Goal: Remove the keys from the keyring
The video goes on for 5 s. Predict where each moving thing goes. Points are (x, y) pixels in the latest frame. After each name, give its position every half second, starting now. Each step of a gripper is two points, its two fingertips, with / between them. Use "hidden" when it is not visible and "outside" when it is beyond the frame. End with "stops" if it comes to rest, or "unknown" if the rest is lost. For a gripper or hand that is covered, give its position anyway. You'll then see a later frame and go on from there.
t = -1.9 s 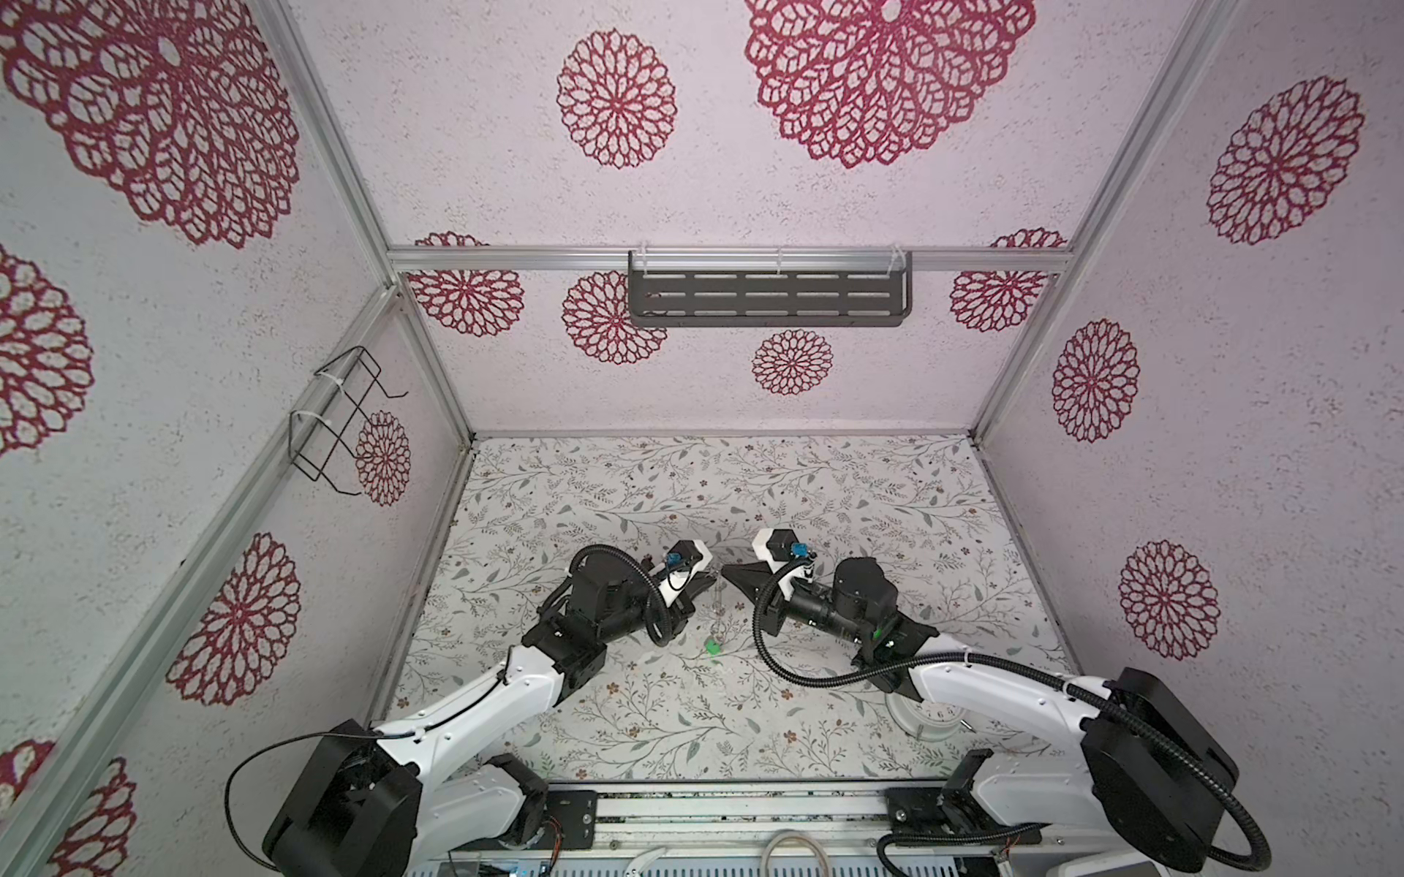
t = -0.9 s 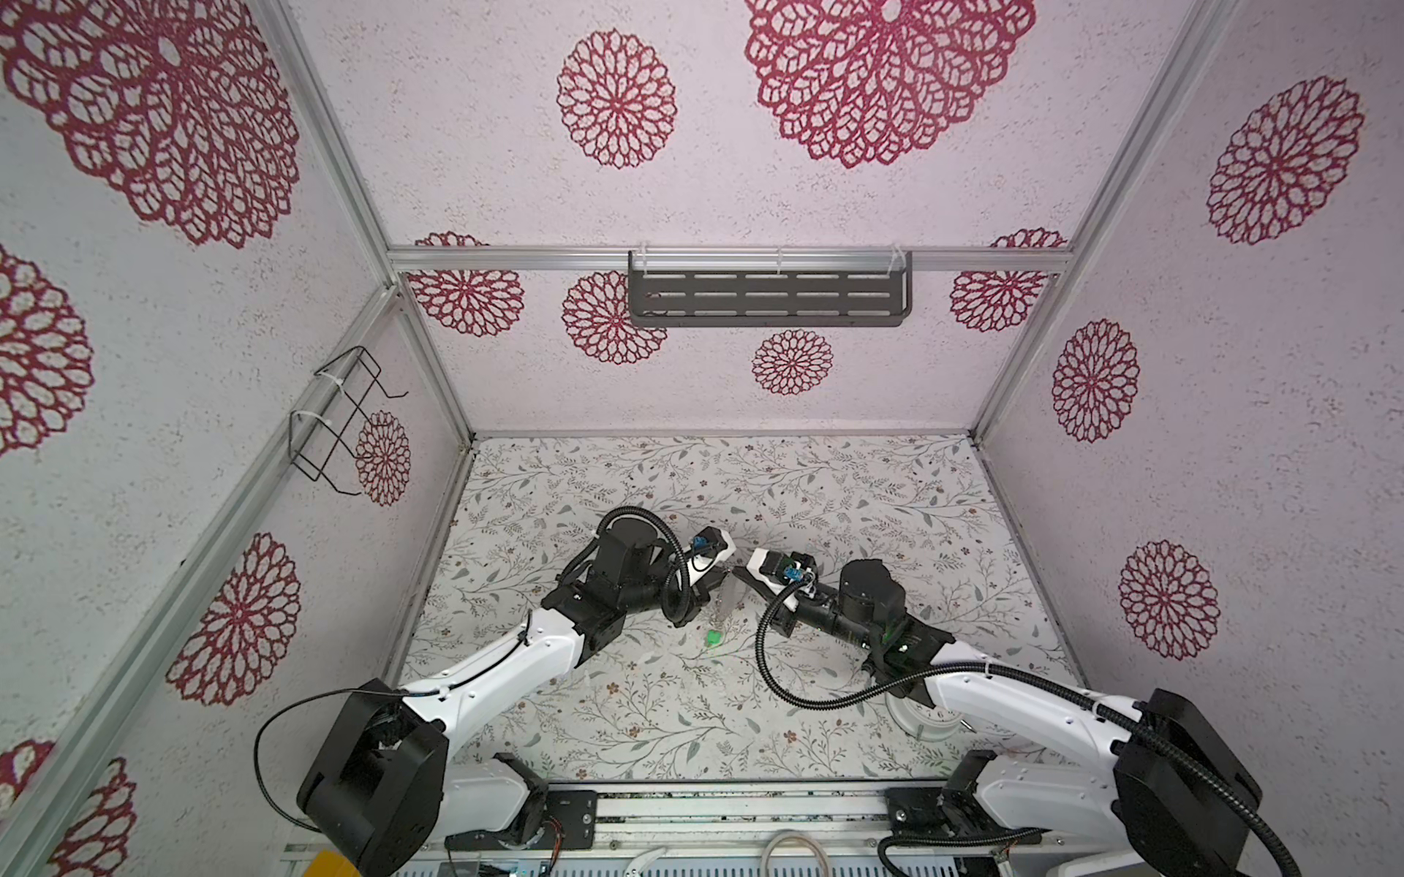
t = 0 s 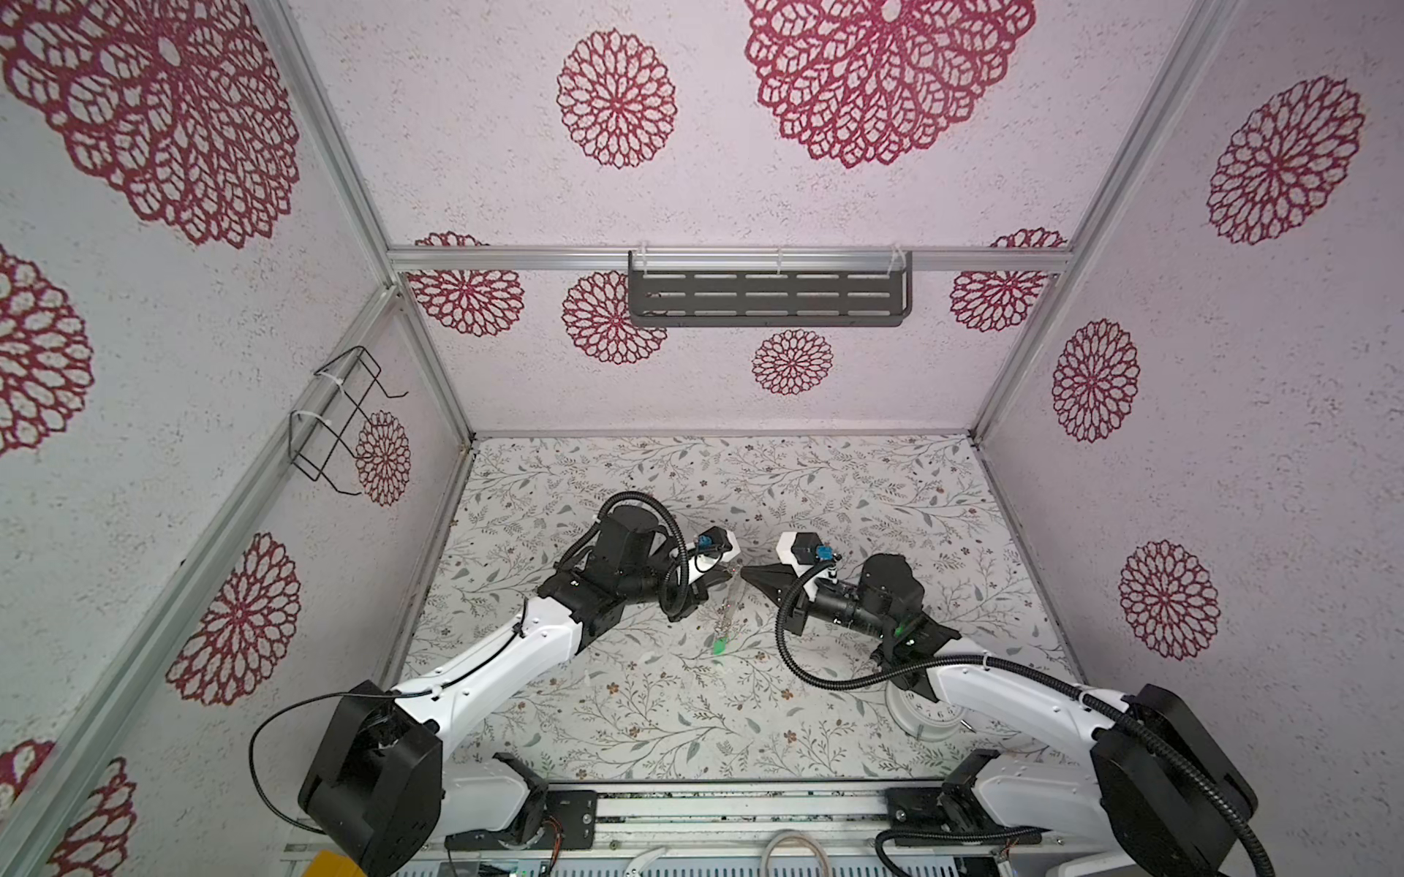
robot's right gripper: (742, 571)/(742, 571) (739, 576)/(739, 576) (737, 581)/(737, 581) (736, 582)/(736, 581) (735, 574)/(735, 573) (740, 564)/(741, 563) (744, 556)/(744, 556) (749, 555)/(749, 554) (756, 559)/(756, 558) (755, 555)/(756, 554) (768, 573)/(777, 557)

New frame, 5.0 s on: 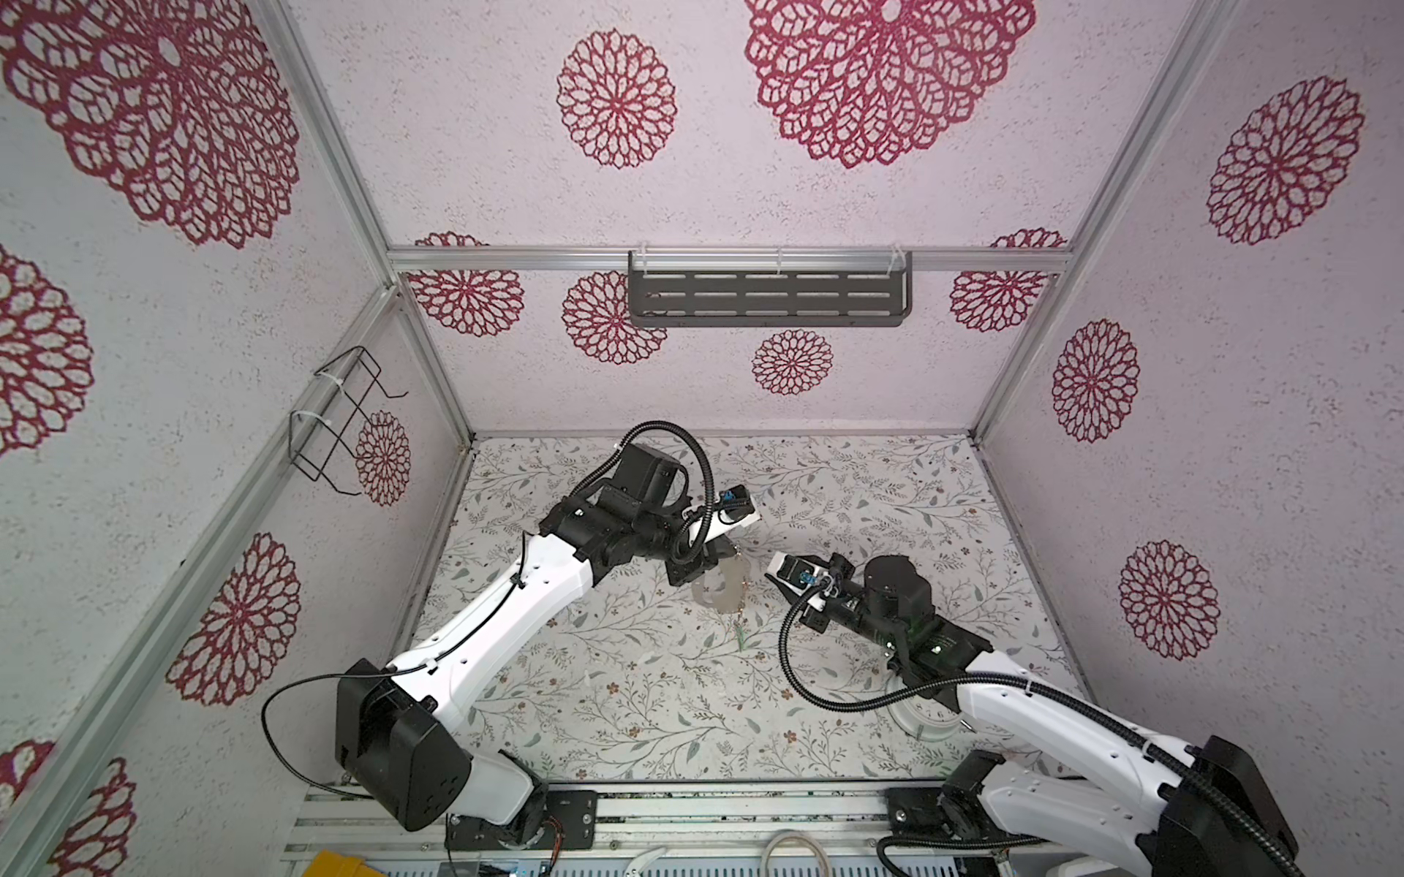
flat metal keyring plate: (722, 583) (731, 570) (737, 566) (727, 556) stops
green-headed key: (739, 631) hidden (739, 607) (739, 588) hidden hidden hidden hidden hidden hidden hidden
robot's left gripper: (732, 550)/(733, 551) (731, 540)/(731, 541) (734, 528)/(735, 529) (733, 515)/(734, 516) (737, 515)/(738, 516) (740, 516)/(740, 517) (740, 514)/(741, 515) (741, 516)/(741, 517) (738, 517)/(739, 518) (731, 522)/(732, 523) (729, 524)/(730, 525)
robot's right gripper: (768, 573)/(777, 557) (759, 562)/(770, 546) (747, 548)/(756, 534) (747, 540)/(756, 528) (744, 536)/(755, 525) (742, 522)/(752, 513) (746, 519)/(752, 513) (748, 517)/(753, 512) (750, 516)/(751, 515) stops

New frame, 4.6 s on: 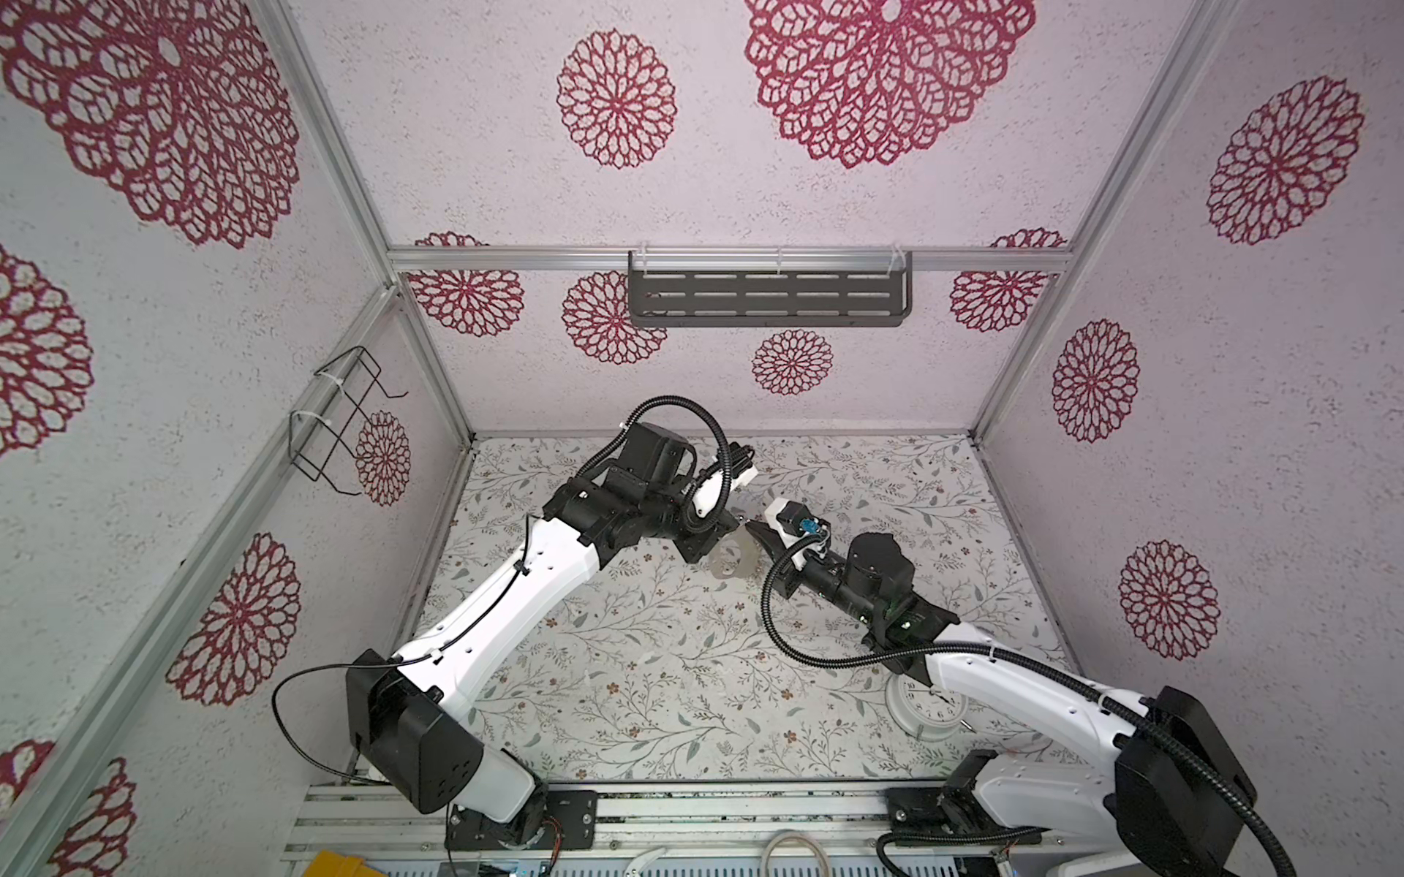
robot's left gripper: (731, 522)/(731, 523) (730, 525)/(731, 526) (731, 523)/(732, 524) (721, 510)/(732, 523) (712, 522)/(729, 548) (724, 526)/(741, 555) (726, 519)/(750, 548) (731, 518)/(750, 539) (728, 518)/(749, 540) (733, 524)/(741, 532) (736, 531)/(737, 533)

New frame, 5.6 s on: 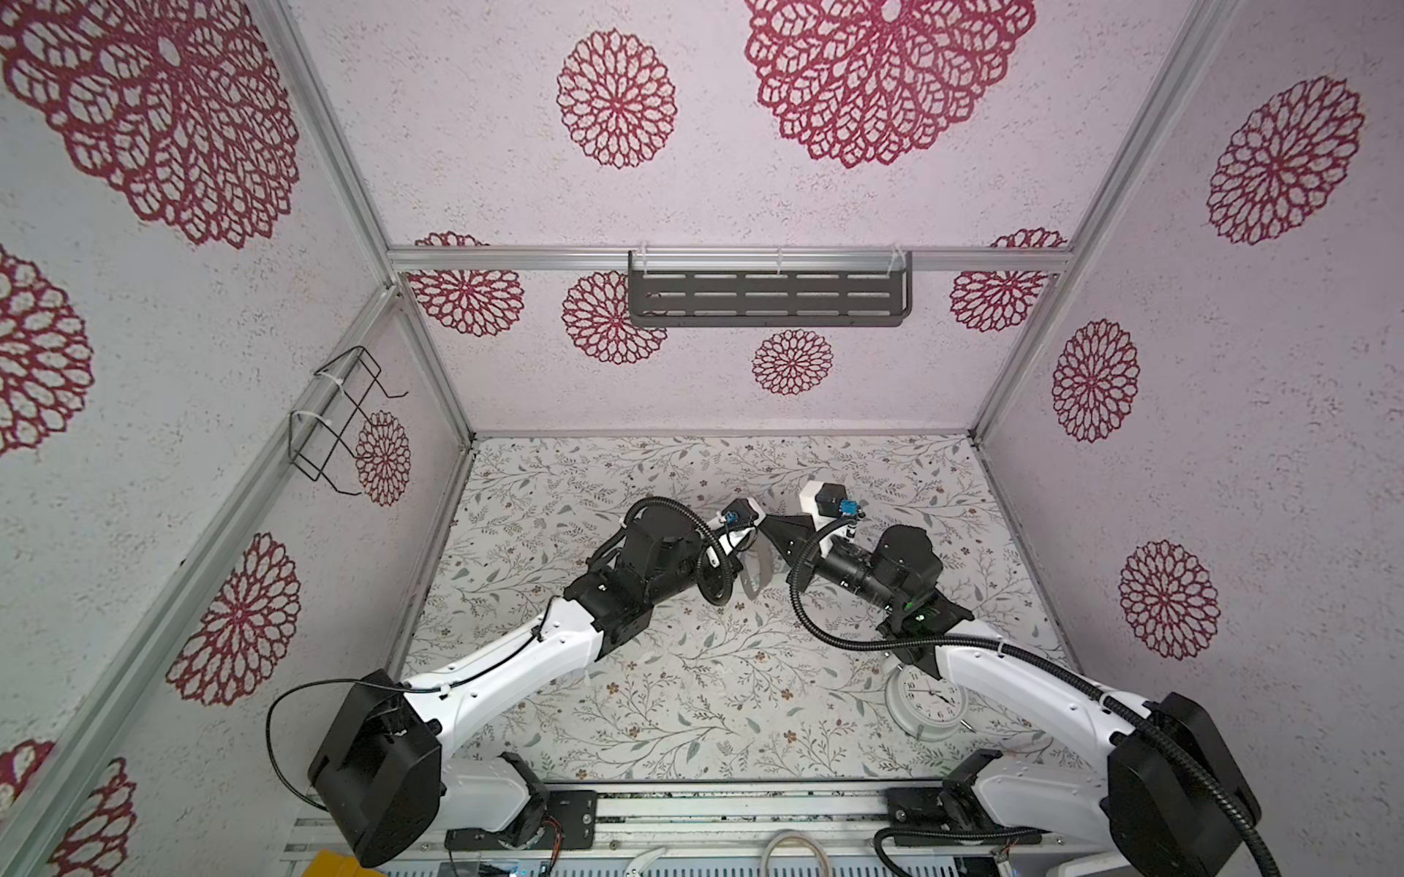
flat metal keyring plate: (757, 566) (744, 568) (731, 570) (781, 581) (816, 596) (785, 591) (756, 586) (744, 582) (743, 582) (741, 583) (731, 586)
green-headed key: hidden hidden (700, 601) hidden (781, 607) hidden hidden hidden hidden hidden hidden
robot's left gripper: (749, 536)/(750, 538) (753, 547)/(754, 549) (689, 547)/(691, 548) (662, 583)/(663, 584) (655, 587)/(658, 588) (621, 568)/(644, 570) (602, 538)/(628, 542) (605, 541)/(631, 546) (633, 537)/(658, 546) stops
robot's right gripper: (758, 517)/(758, 516) (753, 518)/(753, 517) (761, 534)/(762, 533) (798, 556)/(798, 556) (798, 570)/(798, 569) (768, 565)/(768, 564) (726, 552)/(727, 552) (704, 546)/(711, 538) (739, 556)/(754, 541) (738, 604)/(752, 589) (705, 612)/(719, 600)

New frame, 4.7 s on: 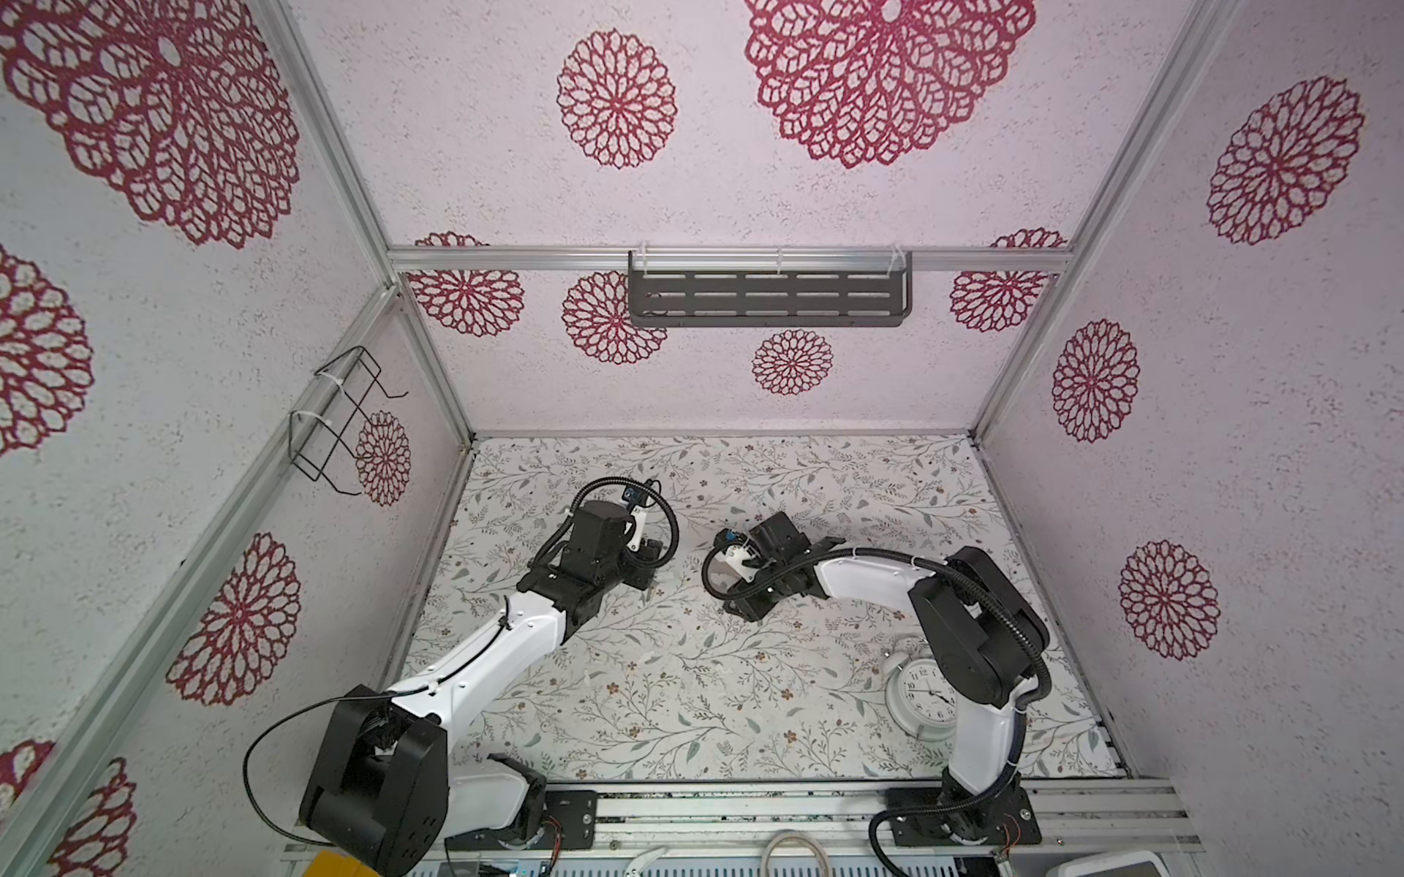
green-headed key: hidden hidden (763, 588) (760, 589) (766, 594) (770, 596) (770, 596) (777, 602) (785, 610) stops
robot's left gripper: (635, 538)/(660, 547) (635, 541)/(661, 551) (644, 543)/(669, 554) (646, 546)/(670, 558) (649, 550)/(674, 563) (658, 547)/(682, 561) stops
robot's right gripper: (726, 608)/(741, 595) (700, 601)/(714, 588) (758, 566)/(773, 555) (759, 579)/(775, 566) (788, 593)/(807, 581) (798, 593)/(809, 579) (775, 587)/(783, 568) (765, 586)/(780, 564) (767, 586)/(785, 565) (799, 599)/(819, 578) (796, 607)/(801, 592)

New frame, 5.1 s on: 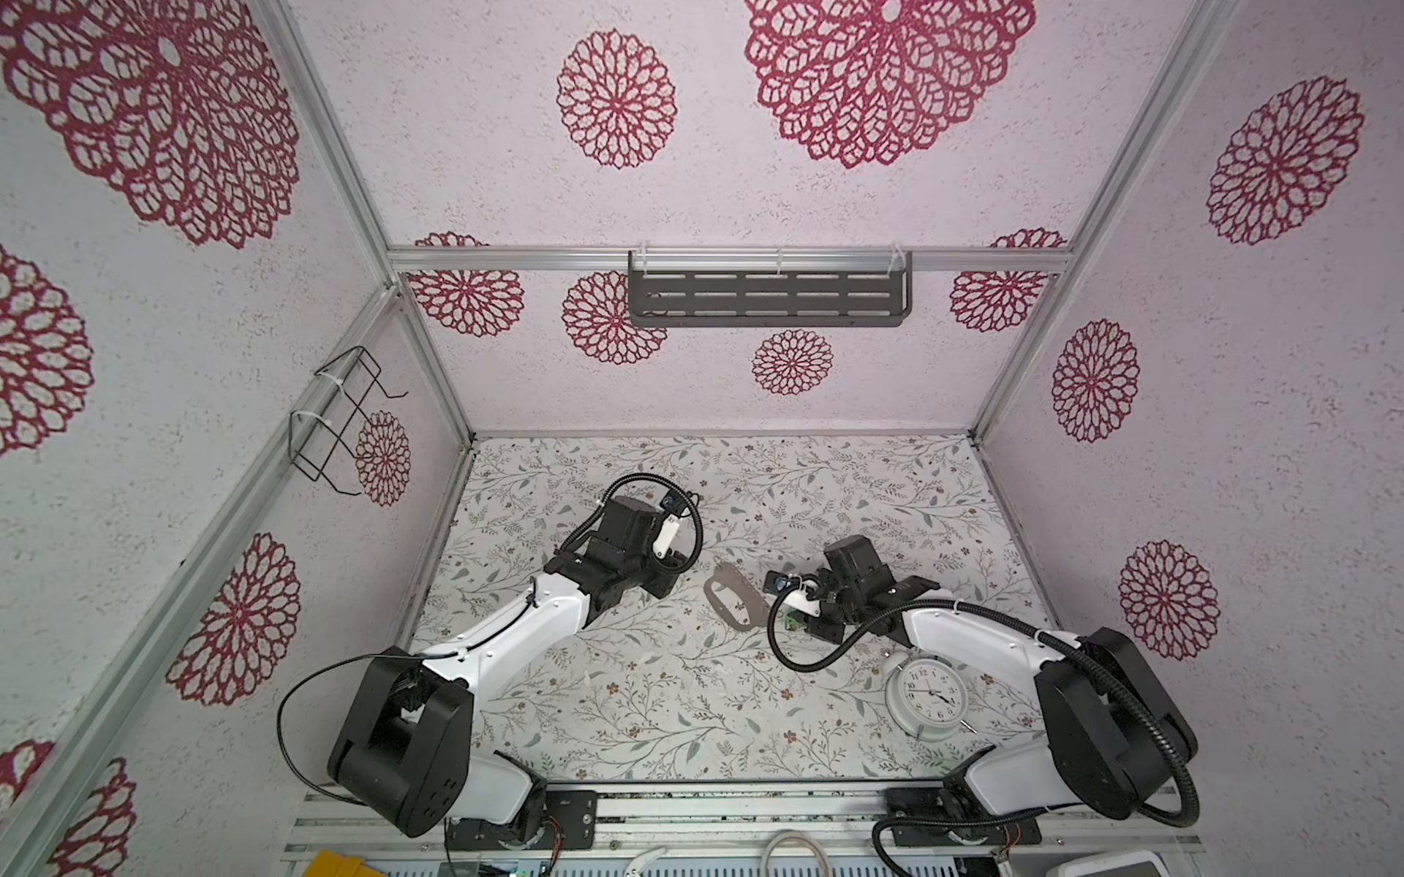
robot's right gripper: (792, 615)/(796, 600) (765, 627)/(767, 606) (765, 628)/(767, 607) (767, 626)/(769, 605) (767, 635)/(768, 615) (773, 622)/(776, 602) (780, 622)/(782, 602) (794, 622)/(796, 605) (805, 621)/(808, 606) (771, 607)/(773, 596) (772, 612)/(774, 603)

